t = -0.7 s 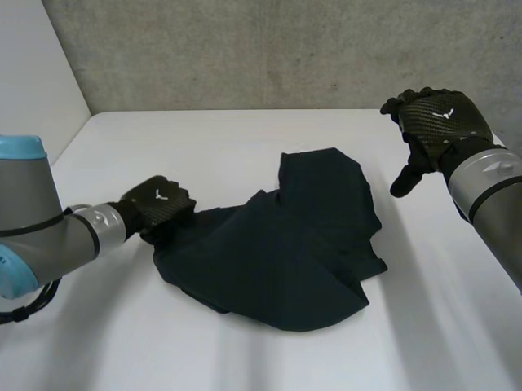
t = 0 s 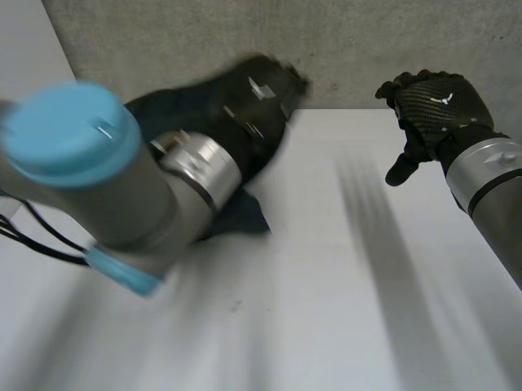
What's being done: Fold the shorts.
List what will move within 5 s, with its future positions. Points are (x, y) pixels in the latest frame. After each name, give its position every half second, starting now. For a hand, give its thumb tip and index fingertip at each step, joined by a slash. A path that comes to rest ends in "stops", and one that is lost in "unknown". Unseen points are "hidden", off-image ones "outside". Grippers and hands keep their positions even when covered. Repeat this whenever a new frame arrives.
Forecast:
dark green shorts: (200, 157) (236, 209) (264, 249) (259, 246) (255, 242) (253, 242) (255, 245) (234, 226) (232, 230) (229, 232) (228, 231)
left black-gloved robot hand: (284, 112)/(304, 86) (248, 245)/(262, 195) (216, 339)/(224, 270) (201, 273)/(208, 208) (187, 207)/(192, 146) (188, 192)/(195, 135) (214, 252)/(229, 201) (157, 128)/(161, 101) (181, 240)/(191, 208) (186, 314)/(198, 278) (160, 295)/(170, 258)
right black-gloved robot hand: (391, 181)/(378, 95) (383, 239)/(352, 167) (373, 275)/(330, 217) (359, 225)/(326, 174) (344, 175)/(323, 132) (343, 189)/(326, 139) (364, 298)/(336, 223) (341, 319)/(316, 239) (330, 320)/(305, 262) (325, 320)/(301, 275) (334, 303)/(314, 256)

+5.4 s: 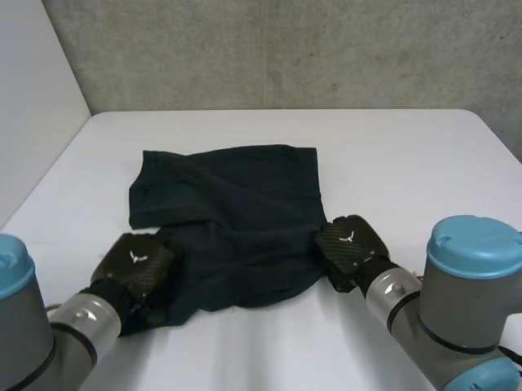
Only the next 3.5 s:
dark green shorts: (227, 231) (227, 231) (227, 229) (248, 251) (261, 264) (261, 264) (261, 198) (261, 33)
left black-gloved robot hand: (162, 314)/(179, 273) (149, 332)/(170, 287) (142, 326)/(159, 288) (157, 288)/(170, 258) (168, 263)/(179, 239) (170, 260)/(182, 236) (169, 260)/(181, 236) outside
right black-gloved robot hand: (337, 284)/(319, 248) (340, 282)/(319, 243) (347, 276)/(327, 236) (378, 292)/(348, 255) (396, 307)/(362, 256) (390, 314)/(360, 256) (382, 314)/(353, 277) outside

